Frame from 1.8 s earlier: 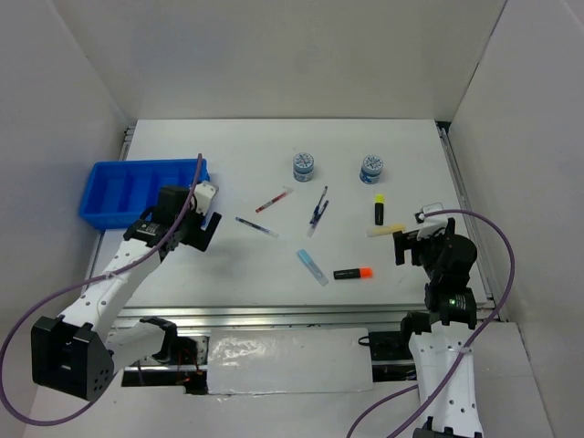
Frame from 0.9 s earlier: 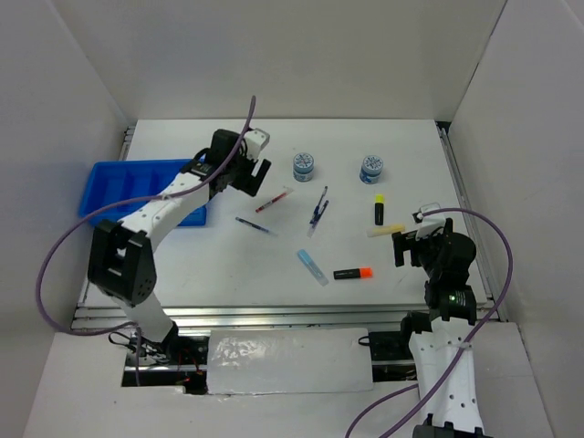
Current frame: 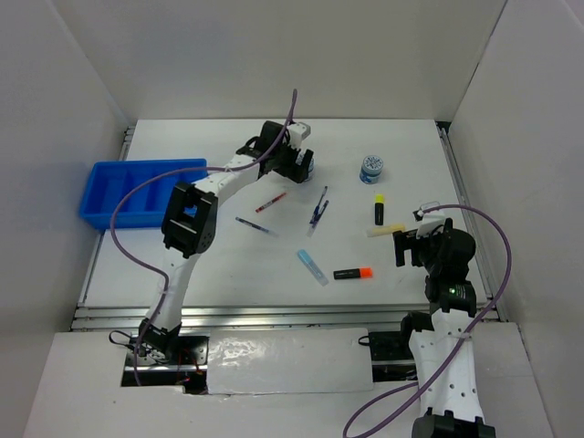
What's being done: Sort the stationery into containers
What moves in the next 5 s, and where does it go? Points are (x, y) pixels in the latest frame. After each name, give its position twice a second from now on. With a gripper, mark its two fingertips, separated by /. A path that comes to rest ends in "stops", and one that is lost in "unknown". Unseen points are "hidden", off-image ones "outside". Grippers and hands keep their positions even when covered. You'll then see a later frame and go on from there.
blue jar with patterned lid: (303, 167) (303, 167) (299, 166) (295, 165) (284, 160) (167, 141) (109, 171) (110, 174) (111, 171) (115, 173) (116, 177)
robot's left gripper: (287, 166)/(307, 177) (293, 165)/(313, 176) (294, 159)/(314, 170) (296, 160)/(312, 168) (277, 148)/(295, 156) (122, 132)/(147, 130) (91, 163)/(116, 161) (92, 168)/(116, 166) (93, 164)/(116, 162) (101, 169)/(123, 166) (103, 172)/(126, 170)

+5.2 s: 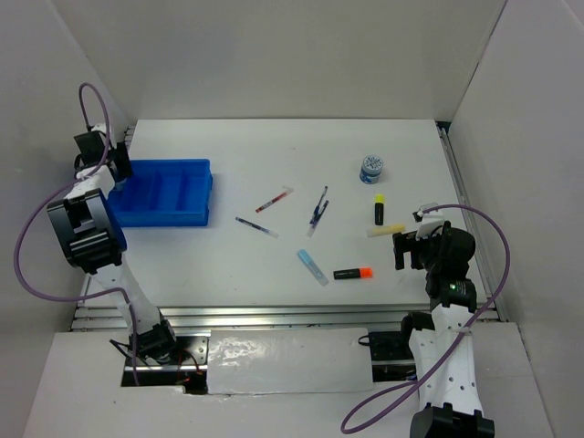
blue jar with patterned lid: (370, 170) (370, 170) (370, 170) (370, 170) (370, 170) (370, 170) (368, 173) (296, 198) (264, 254) (264, 273) (264, 273)
robot's left gripper: (103, 173)/(125, 170) (104, 179)/(127, 173) (101, 168)/(128, 163) (163, 141)/(193, 149) (175, 165)/(203, 173) (175, 171)/(202, 177) (172, 171)/(199, 177) (152, 177)/(179, 178) (153, 193)/(179, 200) (161, 200)/(185, 209) (188, 204)/(209, 220)
robot's right gripper: (395, 248)/(426, 241) (395, 249)/(425, 241) (395, 248)/(426, 241) (391, 201)/(420, 196) (371, 166)/(397, 164) (359, 171)/(383, 169) (361, 172)/(379, 169) (295, 194)/(309, 179) (261, 263)/(268, 242) (259, 281)/(266, 257) (268, 240)/(284, 214)

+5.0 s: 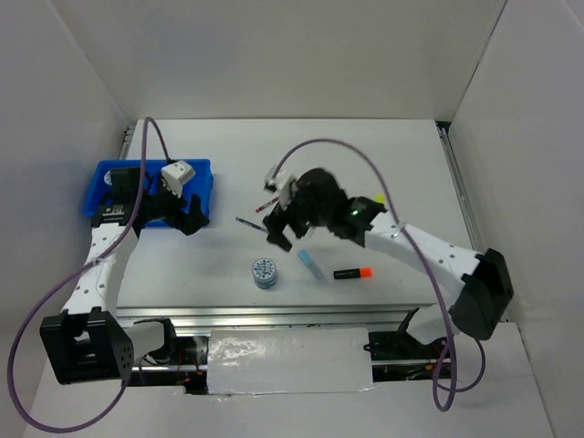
blue jar with patterned lid: (264, 273) (264, 273) (265, 273) (266, 273) (252, 263) (217, 233) (113, 193) (107, 193) (108, 194) (110, 195) (114, 196)
robot's left gripper: (188, 204)/(209, 220) (246, 240)/(255, 264) (258, 259)/(262, 284) (263, 256)/(267, 281) (263, 258)/(266, 278) (204, 218)/(221, 231) (98, 183)/(125, 184) (91, 185)/(116, 186) (92, 186)/(116, 187) (97, 186)/(121, 187) (104, 190)/(126, 189)
robot's right gripper: (268, 239)/(284, 214) (348, 216)/(374, 206) (356, 222)/(382, 214) (356, 222)/(382, 214) (356, 224)/(381, 217) (355, 225)/(380, 218) (349, 228)/(374, 221) (348, 227)/(373, 219) stops

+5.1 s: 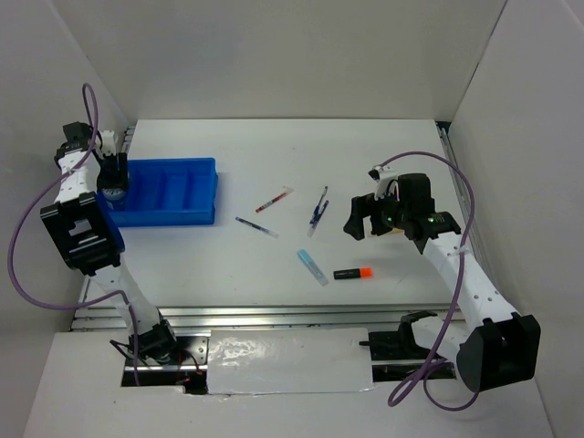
light blue highlighter: (312, 267) (312, 267) (312, 267) (312, 267) (312, 267) (312, 267) (312, 267) (311, 266) (295, 243) (280, 222) (271, 215)
robot's left gripper: (104, 190)/(127, 189) (106, 194)/(128, 192) (109, 195)/(133, 193) (108, 168)/(130, 167) (206, 180)/(217, 193) (232, 203)/(244, 215) (193, 186)/(211, 189) (185, 194)/(204, 194) (193, 199)/(210, 198) (233, 204)/(246, 203) (248, 202)/(260, 201)
robot's right gripper: (345, 228)/(369, 219) (344, 228)/(369, 219) (345, 228)/(369, 219) (345, 227)/(369, 217) (347, 227)/(372, 217) (341, 251)/(363, 234) (312, 275)/(328, 257) (307, 276)/(317, 264) (303, 266)/(307, 262) (277, 228)/(281, 224) (266, 218)/(271, 216)

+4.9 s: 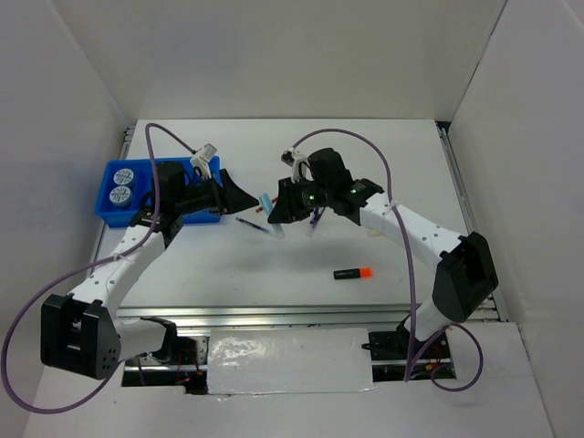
light blue highlighter: (272, 215) (263, 213) (253, 210) (193, 184) (147, 183) (155, 192) stops
pale yellow highlighter: (386, 230) (386, 230) (386, 230) (386, 230) (386, 230) (386, 230) (386, 230) (386, 230) (393, 231) (402, 232) (393, 218)
robot's left gripper: (247, 202)/(258, 201) (255, 206)/(263, 205) (251, 203)/(255, 203) (162, 151)/(169, 151) (144, 176)/(151, 176) (142, 183)/(156, 184) (136, 176)/(163, 176) (135, 158)/(163, 158) (135, 158)/(164, 158) (139, 157)/(167, 157) (169, 168)/(191, 168)
robot's right gripper: (269, 220)/(273, 218) (259, 218)/(265, 216) (252, 219)/(269, 212) (292, 204)/(311, 197) (329, 205)/(349, 201) (367, 208)/(387, 208) (380, 219)/(399, 225) (368, 230)/(388, 237) (383, 233)/(395, 237) (397, 241)/(404, 243) (389, 224)/(396, 225)

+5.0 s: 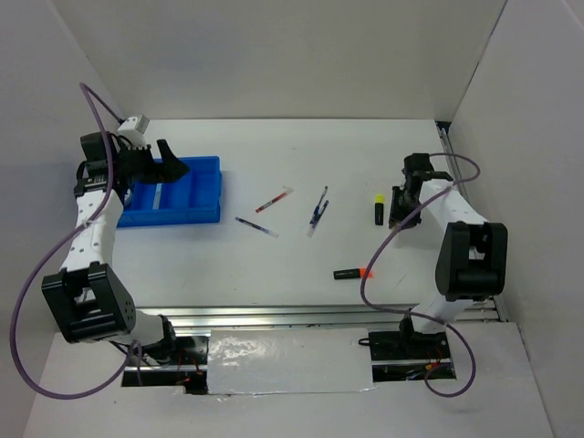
pale yellow highlighter: (398, 219) (315, 202) (277, 201) hidden hidden (154, 172) (146, 184) (154, 191) stops
robot's left gripper: (166, 167)/(189, 167) (233, 185)/(249, 188) (259, 199)/(274, 199) (263, 198)/(274, 197) (236, 186)/(241, 186) (150, 161)/(156, 161) (143, 178)/(150, 179) (145, 181)/(169, 183) (154, 138)/(179, 148) (176, 155)/(197, 171) (200, 171)/(219, 190)
robot's right gripper: (391, 227)/(398, 228) (318, 210)/(324, 208) (276, 210)/(283, 208) (265, 214)/(272, 211) (271, 210)/(284, 206) (311, 210)/(323, 205) (327, 212)/(340, 208) (352, 244)/(360, 236) (359, 269)/(364, 256) (364, 278)/(367, 264) (364, 282)/(366, 270)

